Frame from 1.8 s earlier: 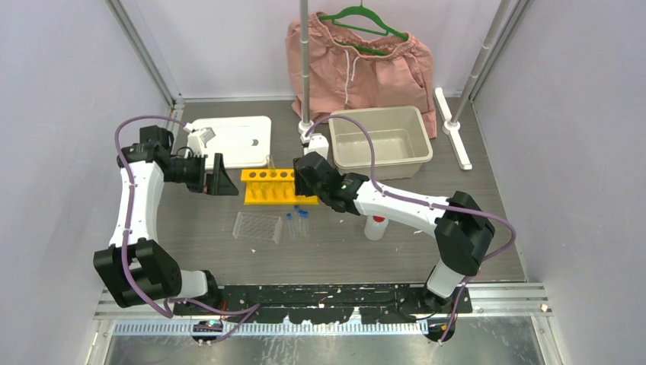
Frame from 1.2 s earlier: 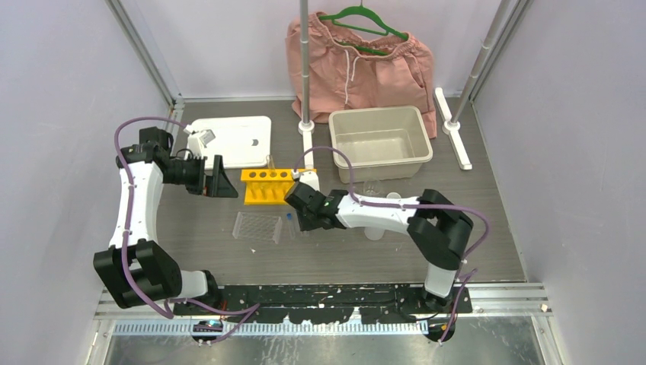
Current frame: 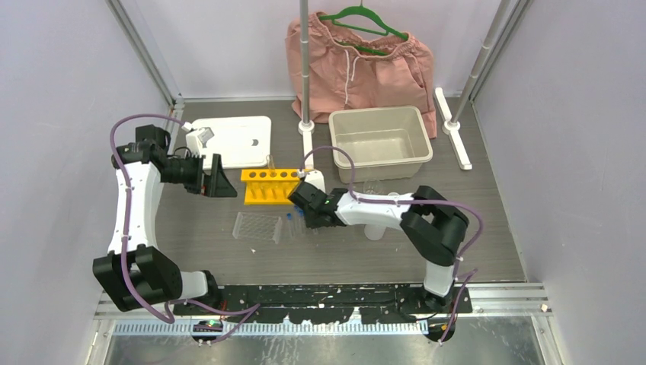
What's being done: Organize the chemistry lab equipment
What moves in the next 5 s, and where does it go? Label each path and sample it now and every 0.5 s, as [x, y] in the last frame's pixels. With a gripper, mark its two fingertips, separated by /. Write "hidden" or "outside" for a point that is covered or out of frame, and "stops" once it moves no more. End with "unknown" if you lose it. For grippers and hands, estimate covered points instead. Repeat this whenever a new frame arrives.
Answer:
blue-capped test tube: [305, 223] [265, 190] [240, 178] [229, 175] [230, 177] [230, 179] [239, 183] hidden hidden hidden hidden
robot's left gripper: [218, 189]/[237, 193] [226, 186]/[240, 192] [232, 188]/[240, 192] [235, 190]/[237, 190] [234, 192]/[235, 193] [234, 192]/[235, 193] [228, 190]/[241, 197] [212, 188]/[231, 186] [206, 190]/[224, 186] stops
robot's right gripper: [312, 221]/[313, 221] [263, 189]/[266, 189] [231, 177]/[234, 177] [225, 175]/[232, 175] [223, 160]/[239, 161] [224, 171]/[233, 171] [229, 170]/[233, 170] [251, 194]/[254, 191] [236, 203]/[239, 200] stops

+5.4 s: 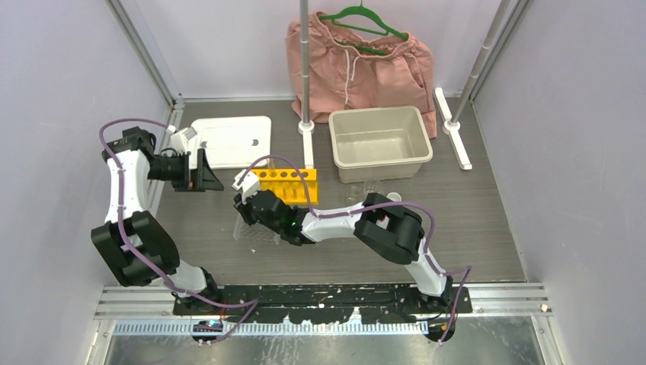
robot's left gripper: [205, 189]/[223, 187] [203, 188]/[221, 185] [203, 187]/[220, 185] [202, 188]/[220, 187] [203, 196]/[220, 195] [201, 200]/[219, 200] stops
robot's right gripper: [235, 205]/[238, 202] [240, 211]/[243, 208] [246, 211]/[262, 199] [314, 228]/[328, 224] [322, 237]/[331, 235] [284, 238]/[284, 238] [275, 263]/[275, 263] [279, 247]/[279, 247] [281, 242]/[282, 241] [281, 224]/[308, 213] [303, 211]/[309, 210]

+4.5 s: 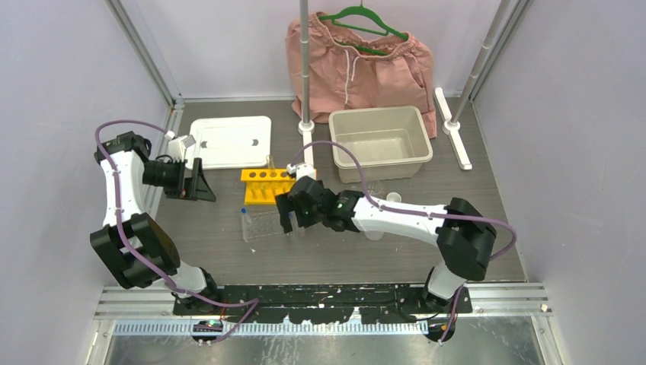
blue-capped test tube: [301, 223] [301, 223] [301, 223] [302, 223] [299, 221] [267, 205] [235, 190] [221, 183] [220, 184] [219, 185] [223, 192]
robot's left gripper: [198, 198]/[215, 198] [197, 197]/[215, 197] [197, 197]/[215, 197] [197, 197]/[215, 197] [199, 197]/[216, 197] [212, 190]/[223, 192] [218, 184]/[224, 188] [223, 189]/[226, 190] [224, 196]/[224, 196] stops
robot's right gripper: [283, 221]/[310, 211] [303, 211]/[309, 210] [301, 216]/[307, 215] [300, 217]/[305, 216] [302, 213]/[306, 212] [241, 177]/[245, 176] [223, 178]/[227, 177] [213, 174]/[217, 174] [210, 171]/[222, 170] [214, 178]/[225, 177] [218, 182]/[223, 181]

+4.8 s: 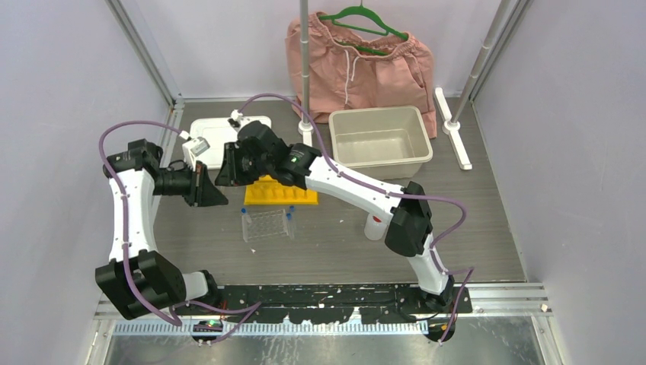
blue-capped test tube: [219, 186] [230, 204] [241, 223] [245, 231] stops
robot's left gripper: [226, 199]/[228, 200] [219, 196]/[234, 204] [210, 194]/[228, 194] [206, 194]/[226, 192] stops
robot's right gripper: [217, 182]/[222, 181] [233, 184]/[237, 182] [247, 210]/[251, 207] [240, 221]/[244, 218] [240, 223]/[243, 219] [241, 228]/[244, 224] [243, 229]/[246, 226] [244, 218]/[260, 206] [292, 196]/[298, 195] [295, 215]/[299, 214] [293, 215]/[298, 214]

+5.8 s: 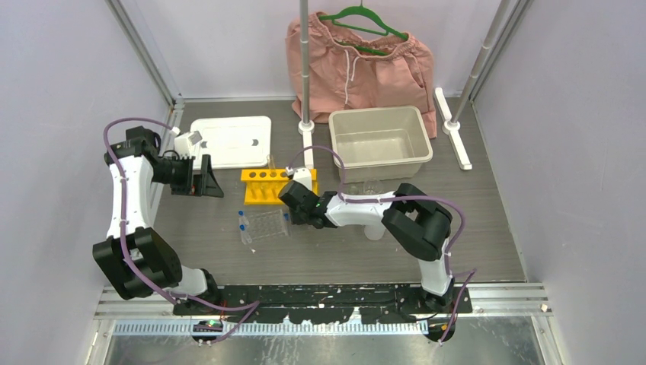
blue-capped test tube: [288, 226] [288, 226] [288, 226] [288, 225] [287, 217] [286, 205] [264, 193] [240, 181] [228, 176] [227, 177] [229, 182]
robot's left gripper: [202, 194]/[223, 194] [202, 194]/[223, 194] [202, 194]/[223, 194] [202, 194]/[223, 194] [202, 194]/[222, 195] [205, 188]/[224, 186] [211, 189]/[229, 187] [225, 188]/[237, 191] [234, 189]/[237, 189] [233, 190]/[234, 191] [232, 197]/[233, 199]
robot's right gripper: [294, 215]/[299, 214] [299, 216]/[308, 213] [294, 216]/[305, 212] [285, 221]/[296, 218] [291, 218]/[293, 217] [283, 194]/[285, 193] [255, 172]/[257, 171] [236, 166]/[238, 166] [225, 166]/[228, 166] [224, 174]/[232, 174] [222, 170]/[232, 170]

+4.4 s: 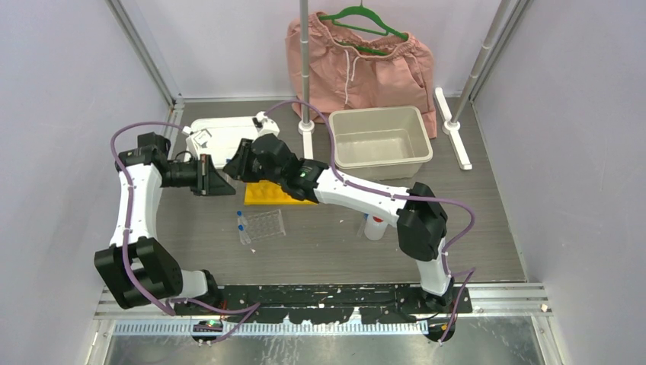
blue-capped test tube: [227, 176] [229, 181] [230, 186] [247, 192] [272, 211] [262, 215] [259, 217] [259, 217] [258, 218] hidden hidden
robot's left gripper: [234, 190]/[235, 190] [232, 196]/[233, 197] [232, 200]/[233, 202] [222, 193]/[238, 206] [206, 194]/[227, 197] [202, 194]/[224, 194] stops
robot's right gripper: [224, 170]/[230, 170] [221, 170]/[231, 169] [227, 178]/[230, 178] [243, 181]/[246, 181] [268, 206]/[271, 204] [257, 206]/[260, 204] [256, 205]/[258, 203] [255, 207]/[258, 205] [253, 208]/[256, 206] [252, 213]/[254, 211] [253, 217]/[257, 213]

